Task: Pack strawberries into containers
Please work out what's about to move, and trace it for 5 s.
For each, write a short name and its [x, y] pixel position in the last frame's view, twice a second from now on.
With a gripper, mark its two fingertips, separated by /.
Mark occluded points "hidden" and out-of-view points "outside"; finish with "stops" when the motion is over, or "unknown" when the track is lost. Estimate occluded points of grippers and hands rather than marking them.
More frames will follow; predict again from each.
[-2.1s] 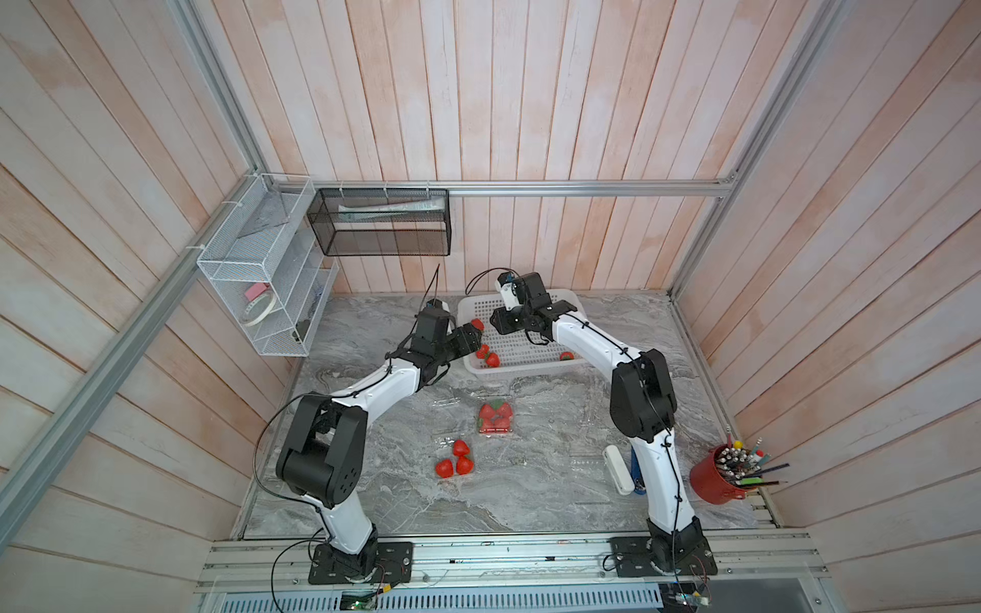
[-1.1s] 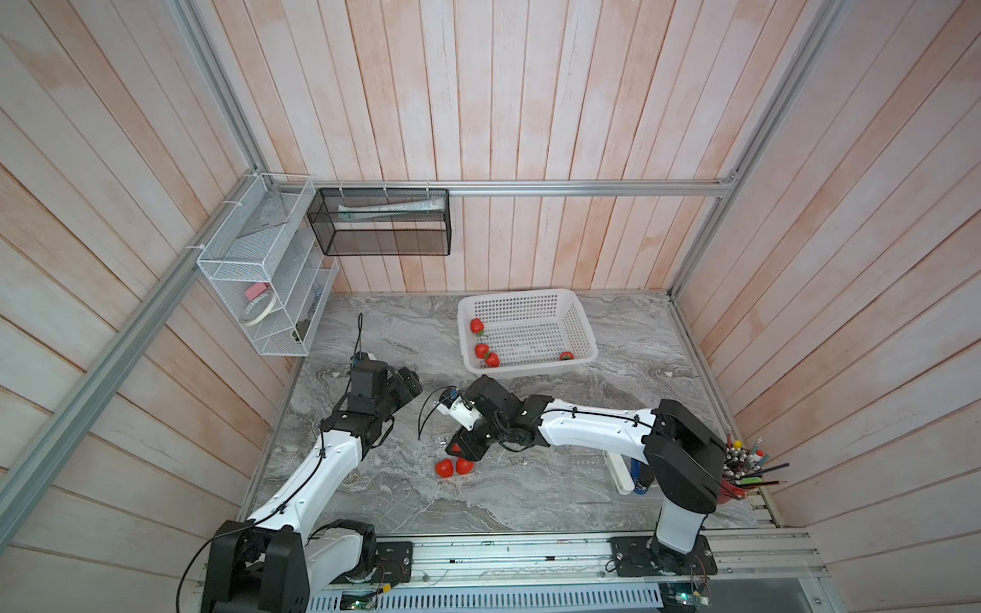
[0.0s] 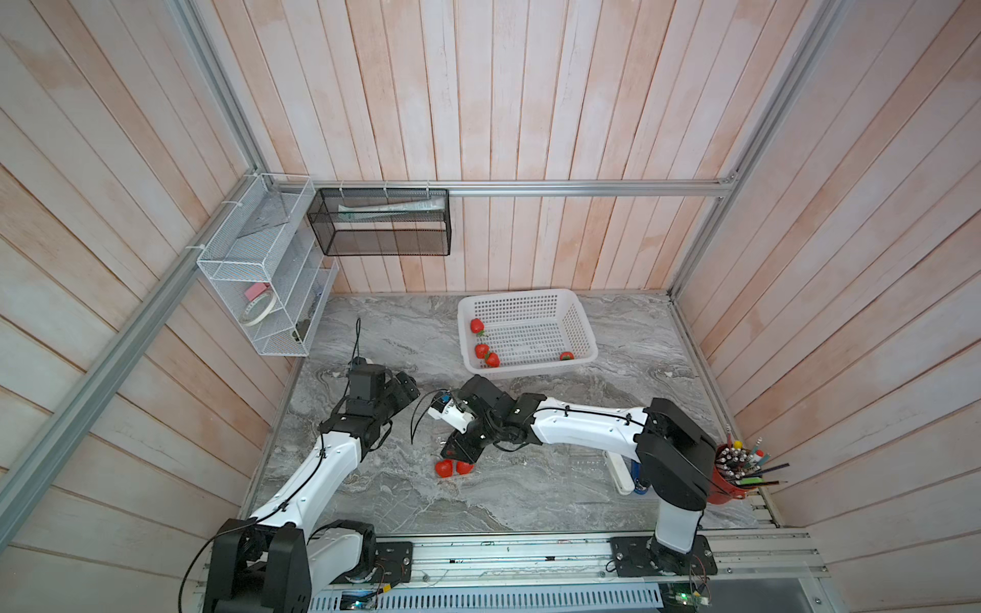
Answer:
robot's left gripper: [387, 401]/[413, 381] [386, 402]/[412, 382] [388, 404]/[414, 385] [396, 409]/[420, 390] [410, 409]/[432, 391] [425, 404]/[446, 388] [437, 400]/[452, 388] [440, 404]/[448, 398] stops
robot's right gripper: [442, 455]/[446, 449] [443, 467]/[444, 466] [429, 468]/[430, 467] [445, 448]/[445, 447] [456, 407]/[461, 403] [469, 384]/[479, 380] stops

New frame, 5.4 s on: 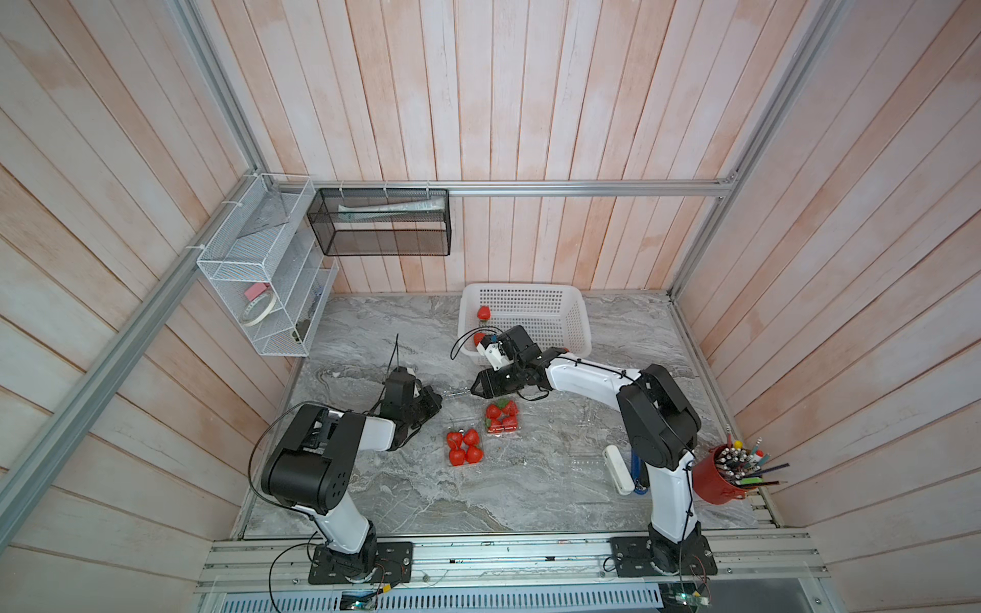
red strawberry: [454, 438] [442, 441] [435, 449] [429, 452] [424, 454] [418, 455] [417, 455] [419, 446] [423, 451] [425, 446] [429, 429]
clear clamshell container: [461, 437] [452, 439] [444, 446] [438, 449] [432, 450] [426, 452] [426, 452] [425, 441] [431, 444] [432, 443] [438, 421]
robot's left gripper: [440, 399]/[441, 398] [425, 394]/[425, 393] [412, 406]/[413, 406] [396, 412]/[397, 411] [383, 417]/[384, 416] [380, 418]/[381, 417] [377, 418]/[378, 417] [376, 418]/[377, 416] [376, 420]/[378, 418] [383, 414]/[385, 412] [383, 413]/[386, 411]
robot's right gripper: [471, 391]/[484, 388] [472, 392]/[485, 389] [449, 424]/[456, 421] [455, 440]/[464, 435] [463, 477]/[473, 472] [441, 477]/[451, 473] [451, 481]/[463, 478] [443, 450]/[455, 450] [451, 446]/[463, 448] [453, 441]/[465, 442] [446, 390]/[457, 390]

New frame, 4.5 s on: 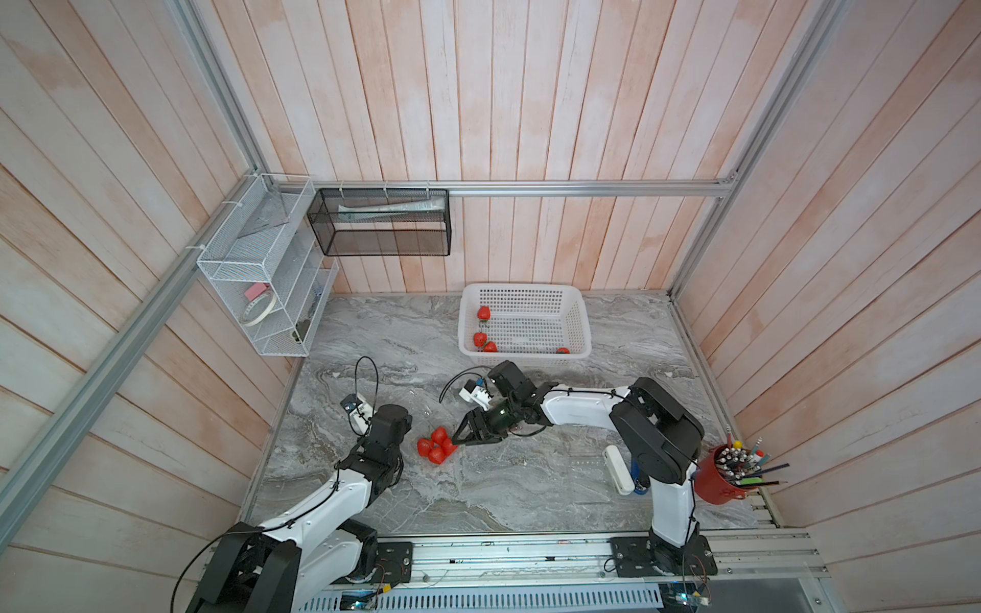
red strawberry: [425, 446] [429, 429] [437, 427] [446, 425] [452, 423] hidden hidden hidden [494, 400] [494, 400] hidden
clear clamshell container: [432, 443] [438, 421] [445, 421] [452, 421] [459, 421] [472, 419] [485, 416] [494, 412] stops
clear clamshell container: hidden [503, 417] [503, 417] [503, 417] [505, 417] [517, 417] [528, 417] [534, 416] stops
robot's left gripper: [383, 414]/[385, 412] [383, 413]/[386, 411] [391, 412]/[393, 410] [405, 411]/[407, 409] [418, 410]/[421, 409] [434, 413]/[438, 411] [450, 414]/[454, 413] [471, 412]/[475, 411] stops
robot's right gripper: [453, 441]/[465, 442] [446, 390]/[457, 390] [428, 362]/[439, 361] [442, 389]/[453, 390] [455, 392]/[459, 393] [467, 407]/[470, 407] [489, 383]/[491, 384] [478, 345]/[481, 345] [461, 369]/[463, 369] [472, 382]/[475, 381] [481, 393]/[484, 392]

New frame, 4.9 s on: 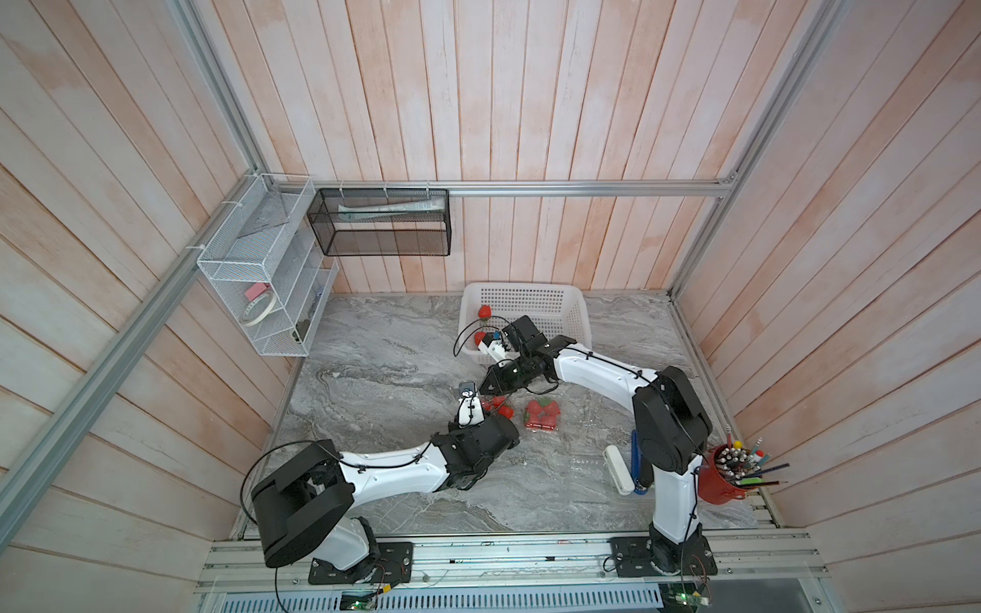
robot's left gripper: [469, 411]/[482, 410] [456, 414]/[475, 409] [448, 431]/[479, 421] [470, 427]/[474, 425] [468, 435]/[482, 428] [470, 437]/[489, 427] [472, 437]/[490, 428] [471, 416]/[488, 410] [474, 436]/[490, 433] [469, 428]/[484, 426] [457, 427]/[472, 425]
robot's right gripper: [480, 392]/[483, 391] [484, 401]/[487, 400] [491, 412]/[494, 411] [486, 401]/[488, 400] [490, 419]/[493, 418] [491, 423]/[493, 423] [488, 417]/[491, 417] [491, 410]/[494, 410] [488, 400]/[490, 400] stops

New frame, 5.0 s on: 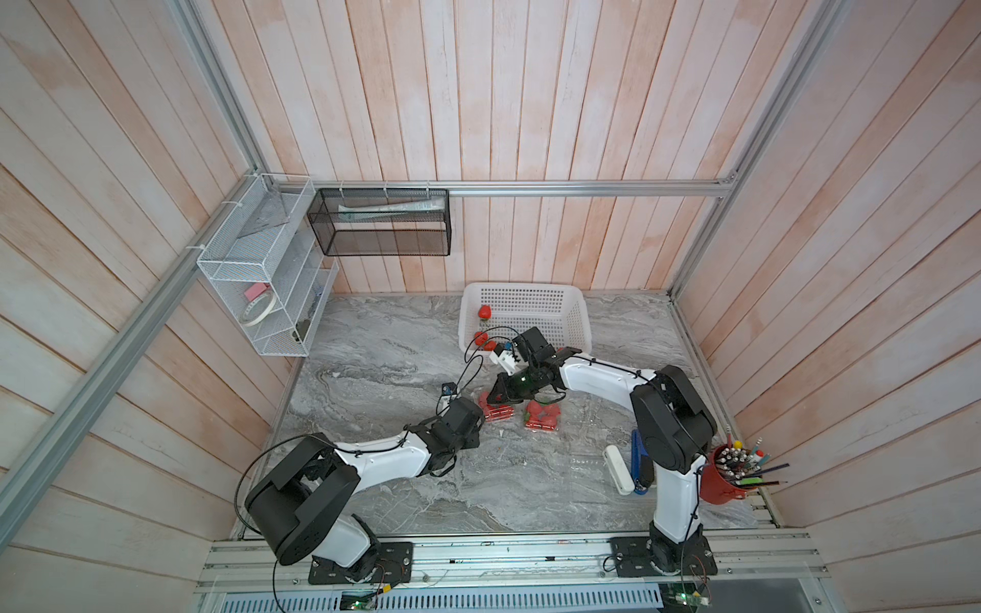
robot's left gripper: [457, 427]/[472, 425] [456, 407]/[471, 404] [459, 418]/[471, 416] [466, 427]/[478, 425] [467, 406]/[479, 404] [459, 423]/[479, 416] [486, 425]/[503, 415] [488, 422]/[502, 413] [488, 421]/[499, 412] stops

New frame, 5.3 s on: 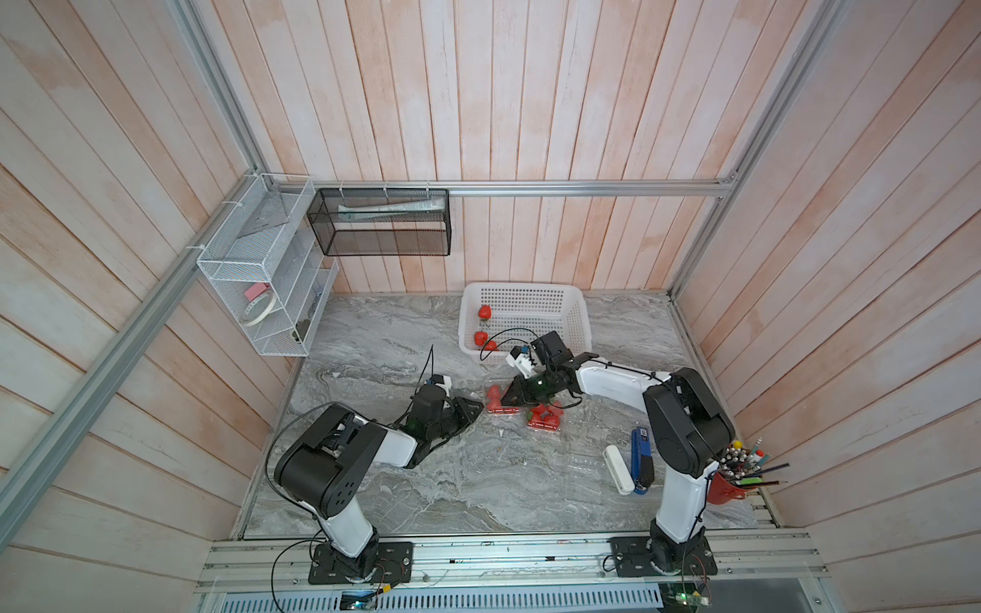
red strawberry: [494, 392] [494, 392] [481, 397] [472, 400] stops
clear clamshell container: [503, 398] [503, 398] [489, 406] [476, 409] stops
robot's left gripper: [478, 410]/[483, 406] [475, 408]/[480, 404] [480, 422]/[489, 415] [448, 426]/[462, 415] [448, 442]/[465, 428] [452, 408]/[469, 395] [444, 429]/[462, 414] [463, 434]/[476, 420] [467, 429]/[475, 419] stops
robot's right gripper: [502, 403]/[506, 403] [516, 385]/[528, 386] [498, 396]/[511, 396] [487, 415]/[501, 415] [484, 390]/[497, 390] [483, 413]/[496, 413] [486, 412]/[501, 412] [485, 390]/[487, 390] [477, 403]/[477, 403] [477, 413]/[478, 412] [476, 413]/[477, 413]

